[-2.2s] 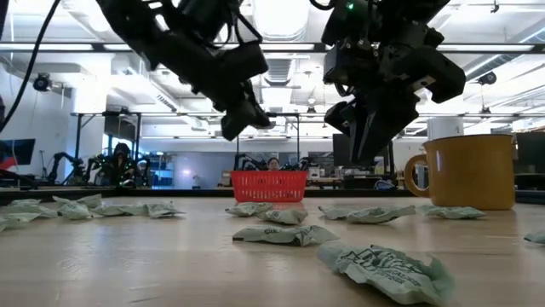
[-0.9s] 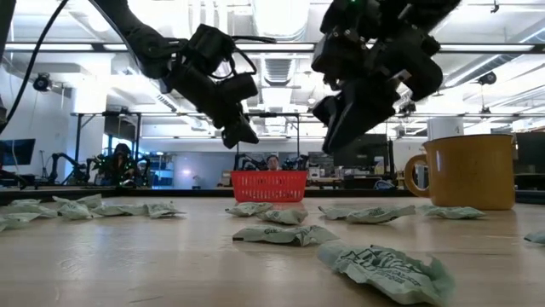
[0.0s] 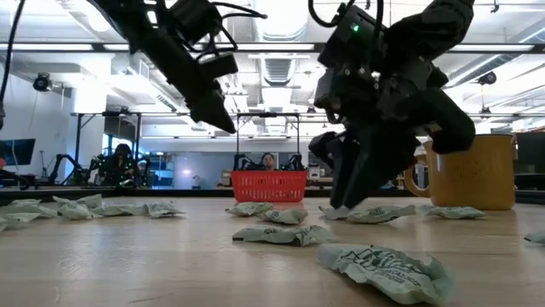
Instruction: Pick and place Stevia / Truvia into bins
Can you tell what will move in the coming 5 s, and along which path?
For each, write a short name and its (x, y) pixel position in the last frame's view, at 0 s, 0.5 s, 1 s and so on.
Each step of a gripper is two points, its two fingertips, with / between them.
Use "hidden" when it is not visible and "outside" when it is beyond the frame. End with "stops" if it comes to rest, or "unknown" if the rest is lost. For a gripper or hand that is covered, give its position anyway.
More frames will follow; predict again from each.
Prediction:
green sweetener packet: (341, 212) (342, 212) (334, 203) (301, 163) (282, 142) (277, 131) (277, 131) hidden hidden hidden hidden
robot's left gripper: (230, 126)/(232, 130) (224, 125)/(226, 128) (222, 128)/(223, 132) (187, 153)/(187, 156) (184, 156)/(185, 159) (186, 155)/(187, 158) (191, 153)/(192, 156) (171, 183)/(170, 184) (183, 187)/(180, 187) (179, 192)/(172, 192) (167, 205)/(160, 204)
robot's right gripper: (346, 207)/(336, 208) (347, 221)/(338, 220) (332, 210)/(332, 210) (297, 161)/(297, 161) (280, 146)/(280, 146) (273, 129)/(273, 129) (272, 135)/(274, 135) (284, 146)/(285, 146) (308, 162)/(304, 164) (333, 171)/(326, 173) (342, 174)/(334, 176)

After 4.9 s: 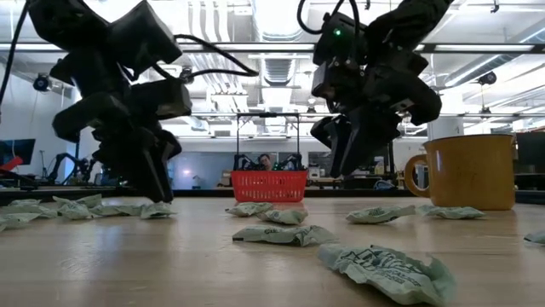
green sweetener packet: (158, 210) (156, 209) (176, 196) (221, 151) (245, 135) (256, 150) hidden hidden hidden hidden hidden
robot's left gripper: (170, 199)/(163, 199) (163, 215)/(159, 215) (173, 203)/(173, 203) (219, 138)/(219, 138) (242, 128)/(242, 128) (251, 148)/(251, 148) (254, 164)/(254, 165) (248, 152)/(250, 160) (226, 114)/(228, 119) (207, 112)/(208, 117) (207, 111)/(208, 116)
robot's right gripper: (342, 174)/(334, 176) (341, 175)/(335, 176) (340, 175)/(335, 176) (348, 181)/(343, 183) (328, 172)/(325, 174) (320, 167)/(317, 169) (321, 168)/(317, 170) (348, 180)/(342, 183) (376, 190)/(366, 192) (377, 198)/(369, 200) (389, 219)/(380, 220)

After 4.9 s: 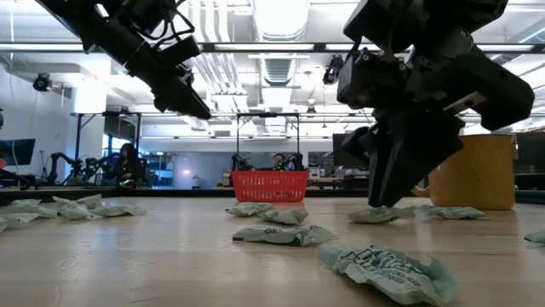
green sweetener packet: (381, 214) (387, 217) (380, 214) (340, 182) (300, 151) (286, 139) (283, 145) hidden hidden hidden hidden
robot's left gripper: (207, 111)/(208, 116) (206, 111)/(208, 116) (206, 111)/(208, 116) (207, 111)/(208, 115) (206, 117)/(208, 118) (207, 115)/(208, 115) (207, 115)/(208, 115) (205, 119)/(206, 119) (190, 139)/(187, 138) (157, 162)/(152, 158) (147, 162)/(143, 157)
robot's right gripper: (384, 209)/(376, 210) (390, 225)/(378, 226) (381, 223)/(381, 223) (339, 185)/(339, 185) (285, 139)/(285, 139) (285, 141)/(285, 141) (283, 138)/(283, 138) (277, 155)/(278, 155) (281, 147)/(281, 146) (335, 132)/(329, 134) (351, 133)/(345, 135)

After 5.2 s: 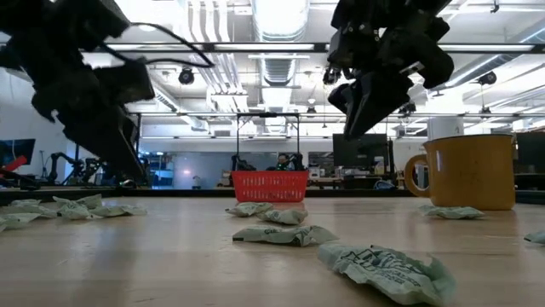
green sweetener packet: (118, 210) (117, 209) (131, 198) (201, 149) (231, 136) hidden hidden hidden hidden hidden hidden
robot's left gripper: (144, 178)/(140, 175) (134, 210)/(128, 209) (133, 206)/(133, 206) (216, 133)/(216, 133) (241, 132)/(241, 133) (257, 160)/(258, 160) (260, 159)/(262, 162) (243, 150)/(245, 154) (229, 119)/(229, 122) (220, 118)/(220, 120) (220, 118)/(220, 121)
robot's right gripper: (353, 138)/(349, 140) (358, 144)/(354, 146) (356, 143)/(351, 144) (346, 139)/(341, 140) (333, 137)/(329, 138) (335, 145)/(331, 146) (335, 145)/(332, 146) (369, 158)/(364, 161) (423, 180)/(415, 181) (424, 188)/(419, 189) (438, 205)/(433, 205)

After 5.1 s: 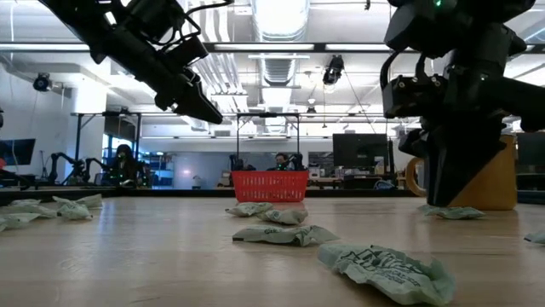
green sweetener packet: (452, 212) (452, 212) (451, 211) (442, 211) (427, 210) (352, 170) (296, 136) (290, 129) (276, 152) hidden hidden
robot's left gripper: (220, 118)/(220, 121) (220, 118)/(220, 121) (220, 118)/(220, 120) (220, 118)/(220, 120) (220, 118)/(220, 120) (220, 118)/(220, 120) (205, 136)/(206, 136) (197, 146)/(197, 146) (191, 152)/(191, 152) (185, 157)/(184, 157) (134, 181)/(135, 180)
robot's right gripper: (440, 207)/(435, 207) (435, 204)/(428, 205) (430, 203)/(422, 204) (430, 220)/(421, 219) (407, 214)/(407, 214) (316, 160)/(316, 160) (282, 129)/(282, 129) (285, 123)/(285, 123) (270, 155)/(270, 155) (267, 145)/(270, 146) (301, 109)/(299, 112)

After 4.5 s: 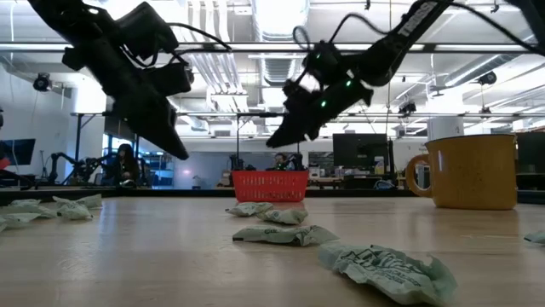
green sweetener packet: (80, 202) (80, 202) (80, 202) (80, 202) (80, 202) (80, 202) (80, 202) (93, 197) (154, 156) (230, 107) (247, 130)
robot's left gripper: (185, 157)/(184, 157) (134, 181)/(135, 180) (119, 184)/(120, 185) (113, 186)/(114, 188) (104, 189)/(104, 191) (98, 192)/(96, 194) (87, 203)/(84, 208) (88, 204)/(87, 205) (172, 164)/(172, 164) (236, 94)/(236, 94) (253, 130)/(253, 130)
robot's right gripper: (267, 145)/(270, 146) (301, 109)/(299, 112) (359, 89)/(349, 93) (363, 84)/(354, 88) (365, 88)/(356, 92) (369, 96)/(360, 99) (368, 96)/(361, 99) (367, 96)/(361, 98) (367, 96)/(361, 98) (371, 106)/(367, 109) (362, 102)/(358, 104)

